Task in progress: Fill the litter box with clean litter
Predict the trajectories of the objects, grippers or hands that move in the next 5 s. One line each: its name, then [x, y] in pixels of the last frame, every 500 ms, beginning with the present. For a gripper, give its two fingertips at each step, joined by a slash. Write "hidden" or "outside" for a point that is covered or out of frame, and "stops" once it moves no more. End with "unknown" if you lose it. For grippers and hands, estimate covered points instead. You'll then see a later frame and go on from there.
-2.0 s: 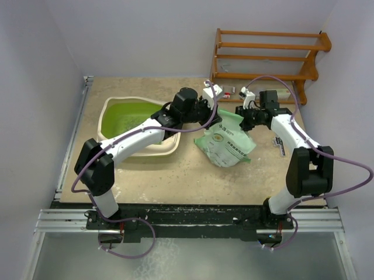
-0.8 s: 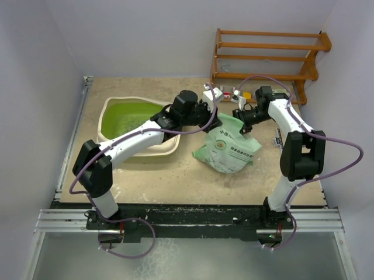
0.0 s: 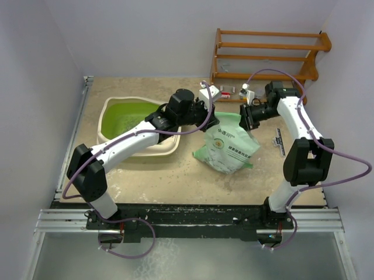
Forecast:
metal scoop: hidden [248, 135] [250, 132] [252, 128] [256, 122] [264, 116] [267, 113] [268, 103] [254, 94] [237, 88] [211, 90]
robot's left gripper: [217, 119]/[218, 120] [217, 119]/[218, 120] [215, 119]/[216, 120] [213, 119]/[214, 120] [211, 117]/[212, 118] [211, 117]/[212, 118] [211, 115]/[213, 117] [205, 101]/[211, 107] [198, 96]/[206, 102] [186, 90]/[196, 95] [183, 91]/[193, 97]
robot's right gripper: [232, 134]/[233, 133] [242, 127]/[244, 127] [247, 121]/[248, 121] [251, 116]/[252, 117] [258, 107]/[259, 108] [271, 101]/[272, 102] [275, 97]/[275, 99] [279, 88]/[279, 89] [264, 78]/[264, 80] [243, 71]/[243, 73] [214, 71]/[214, 73]

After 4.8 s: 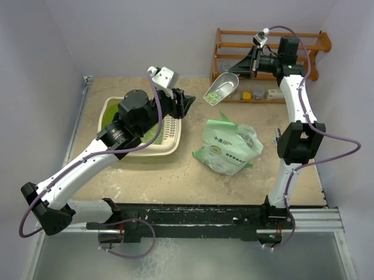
metal scoop: [225, 86] [196, 94] [180, 98] [168, 93] [157, 93] [165, 85] [219, 80] [273, 93] [264, 132] stops
robot's left gripper: [184, 91]/[194, 96] [181, 92]/[191, 97] [176, 99]/[186, 103] [173, 102]/[183, 107] [173, 105]/[183, 109] [170, 107]/[182, 113] [180, 103]/[193, 111] [207, 98]/[217, 109] [212, 107]/[220, 119] [212, 113]/[219, 126] [210, 116]/[218, 130]
robot's right gripper: [228, 70]/[228, 72] [197, 78]/[198, 79] [178, 86]/[179, 87] [166, 80]/[168, 80] [151, 82]/[153, 80] [161, 75]/[164, 72] [243, 45]/[247, 43] [280, 74]/[284, 74] [266, 116]/[270, 115] [267, 114]/[271, 113] [266, 110]/[269, 110]

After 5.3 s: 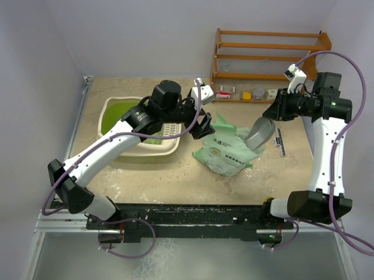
green litter bag: [228, 149] [227, 149] [227, 148] [229, 143] [233, 137] [233, 127] [226, 112] [223, 110] stops
metal scoop: [262, 131] [261, 135] [261, 134] [259, 133] [258, 130] [255, 121] [248, 109] [245, 111] [241, 119] hidden hidden
robot's left gripper: [206, 114]/[215, 131] [205, 125]/[212, 141] [220, 135]/[220, 137] [223, 122]/[223, 123] [236, 109]/[236, 109] [219, 93]/[220, 93] [215, 71]/[216, 72] [216, 79]/[216, 80] stops
robot's right gripper: [264, 114]/[267, 113] [261, 119]/[265, 118] [261, 119]/[265, 118] [260, 117]/[263, 117] [257, 123]/[260, 122] [254, 109]/[257, 109] [245, 94]/[248, 94] [244, 101]/[247, 101] [244, 112]/[249, 112] [245, 118]/[250, 118] [248, 129]/[255, 128]

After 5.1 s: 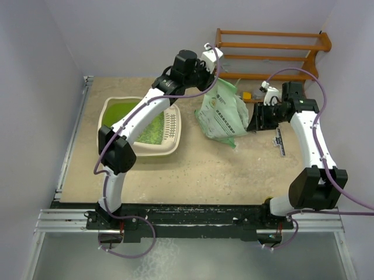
metal scoop: hidden [236, 128] [236, 128] [236, 128] [236, 128] hidden [244, 118] [250, 115] [252, 110] [245, 98] [239, 100]
robot's left gripper: [215, 80]/[215, 81] [210, 84]/[213, 87] [202, 83]/[212, 96] [201, 94]/[211, 107] [201, 100]/[211, 112] [203, 98]/[214, 112] [213, 102]/[222, 115] [216, 98]/[225, 111] [210, 91]/[220, 100] [213, 84]/[218, 89] [218, 84]/[217, 89]
robot's right gripper: [248, 129]/[256, 129] [248, 131]/[255, 130] [245, 142]/[251, 142] [245, 140]/[249, 140] [244, 135]/[248, 135] [247, 127]/[247, 127] [260, 120]/[261, 119] [267, 123]/[268, 122] [272, 119]/[273, 119] [268, 112]/[269, 111] [266, 111]/[267, 110]

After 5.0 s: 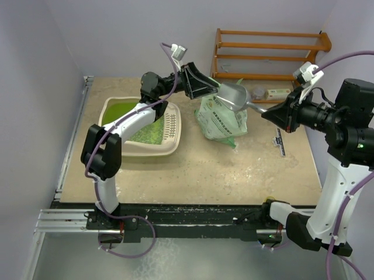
metal scoop: [238, 100] [238, 101] [235, 103] [234, 104] [232, 103] [234, 99] [232, 91] [233, 88] [234, 88] stops
robot's left gripper: [218, 84]/[217, 88] [218, 88]/[217, 92] [221, 87]/[219, 89] [226, 94]/[225, 96] [223, 97]/[222, 97] [223, 91]/[223, 91] [220, 86]/[220, 86] [220, 83]/[220, 83] [223, 86]/[224, 86] stops
robot's right gripper: [266, 111]/[266, 110] [266, 113]/[267, 112] [262, 113]/[262, 112] [261, 112]/[262, 112] [260, 113]/[261, 112] [260, 106]/[270, 101] [258, 90]/[267, 88] [254, 91]/[259, 91] [254, 93]/[258, 94] [255, 92]/[258, 93] [255, 88]/[257, 89]

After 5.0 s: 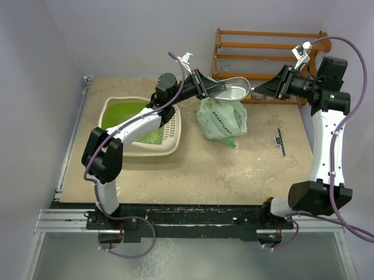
metal scoop: [236, 89] [236, 88] [245, 92] [259, 104] [256, 115] [241, 119] [237, 118] [232, 119] hidden hidden hidden
robot's left gripper: [224, 87]/[225, 87] [223, 88]/[227, 87] [208, 84]/[215, 84] [206, 71]/[213, 79] [205, 89]/[212, 97] [207, 87]/[214, 95] [210, 90]/[216, 98] [215, 89]/[220, 95] [218, 93]/[218, 94] [217, 94]/[218, 96] [214, 96]/[217, 99]
robot's right gripper: [255, 89]/[257, 89] [255, 87]/[257, 87] [259, 92]/[262, 92] [273, 105]/[278, 105] [268, 114]/[273, 114] [252, 116]/[255, 116] [249, 113]/[253, 113] [242, 113]/[245, 113] [232, 114]/[235, 113] [228, 115]/[232, 115] [225, 117]/[229, 117]

